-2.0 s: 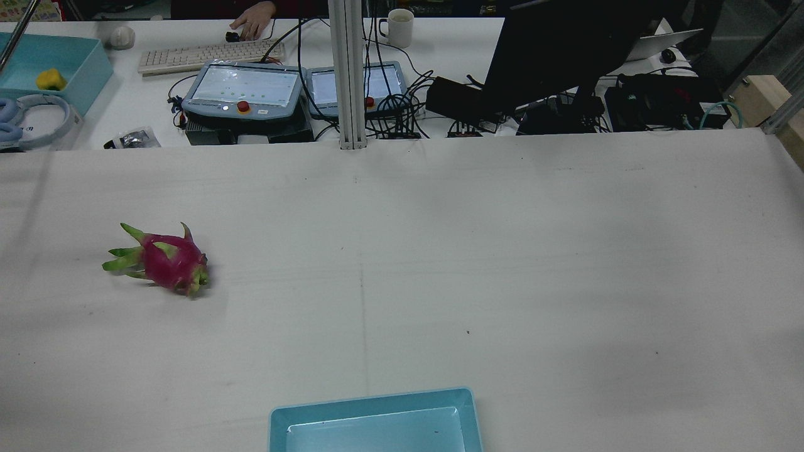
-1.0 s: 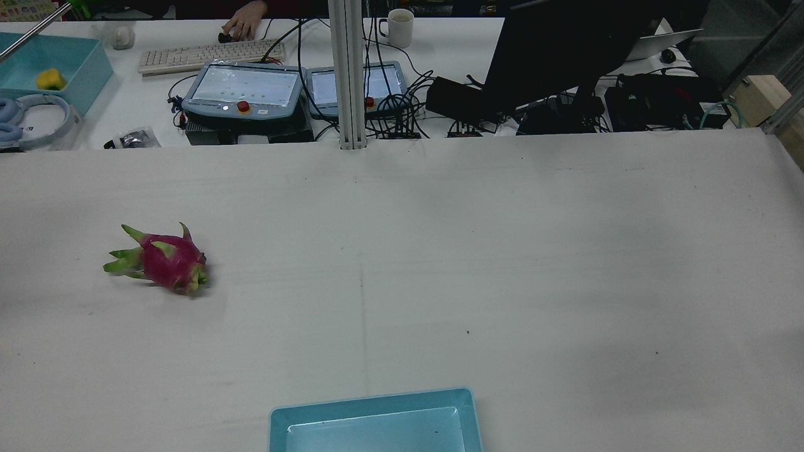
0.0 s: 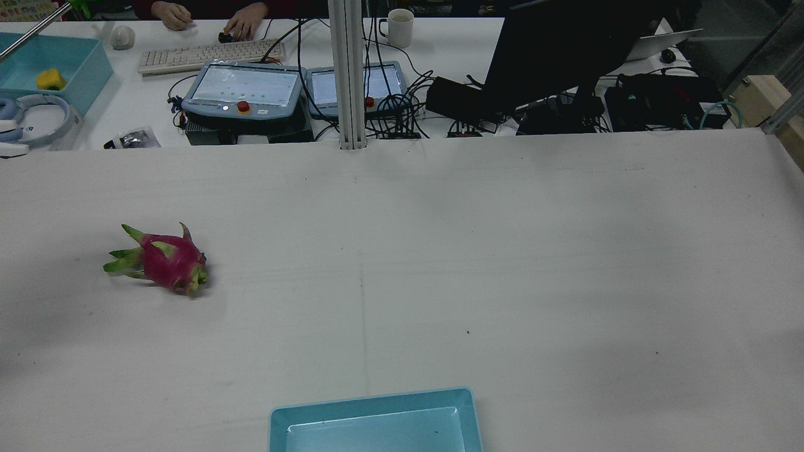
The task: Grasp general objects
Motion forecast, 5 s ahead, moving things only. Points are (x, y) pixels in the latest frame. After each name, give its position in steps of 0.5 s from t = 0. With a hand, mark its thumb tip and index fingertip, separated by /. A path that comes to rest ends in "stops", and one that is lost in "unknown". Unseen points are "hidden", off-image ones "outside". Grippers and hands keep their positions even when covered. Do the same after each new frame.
white and black robot hand: outside (108, 281)/(157, 173) (134, 287)/(173, 176) (158, 296)/(190, 184) (170, 304)/(201, 194) (182, 311)/(211, 205) (182, 312)/(211, 205) (178, 314)/(210, 208) (180, 309)/(206, 225) (185, 285)/(186, 244) (182, 284)/(181, 244)

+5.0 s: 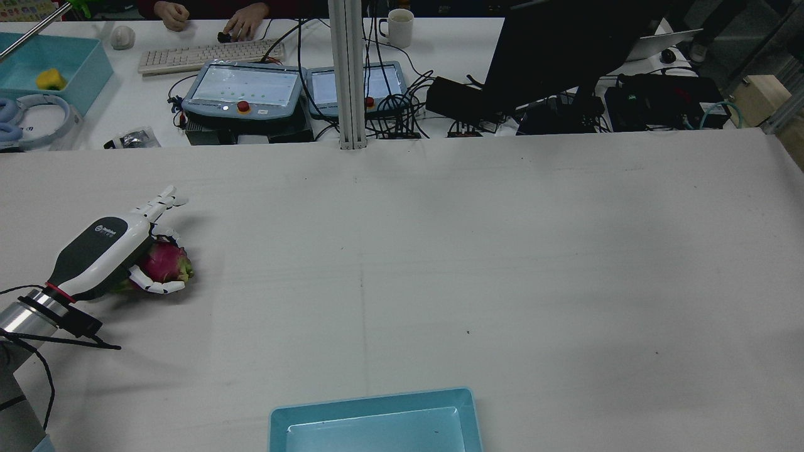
pink dragon fruit: (155, 261) (134, 238) (114, 215) (90, 191) (88, 191) (104, 229) (189, 367) (226, 424) (248, 450) (279, 451) (314, 451)
white and black robot hand: (183, 285)/(182, 246) (159, 274)/(167, 221) (134, 263)/(151, 197) (90, 239)/(127, 165) (67, 234)/(124, 162) (43, 272)/(143, 203) (114, 422)/(231, 348) (159, 451)/(267, 413) (185, 451)/(289, 449) (217, 451)/(323, 451) (252, 451)/(362, 451)

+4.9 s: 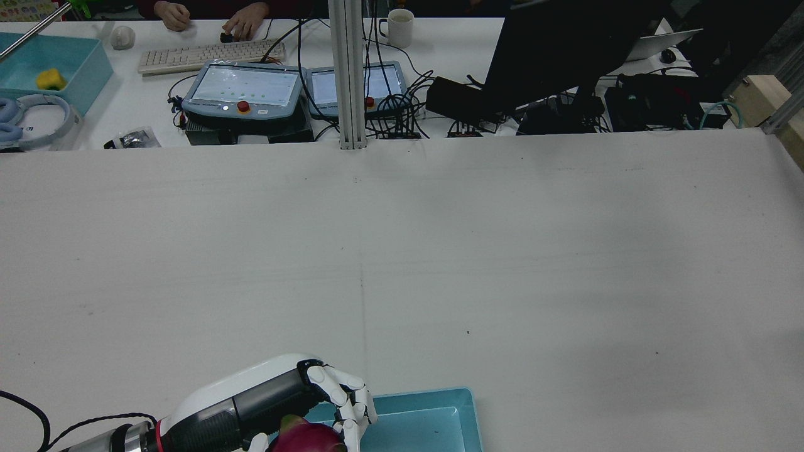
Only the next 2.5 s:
pink dragon fruit: (306, 451) (333, 451) (357, 451) (369, 451) (380, 451) (389, 451)
white and black robot hand: (244, 451)/(353, 451) (275, 451)/(387, 451) (301, 451)/(415, 451) (312, 451)/(426, 451) (323, 451)/(436, 451) (332, 451)/(443, 451)

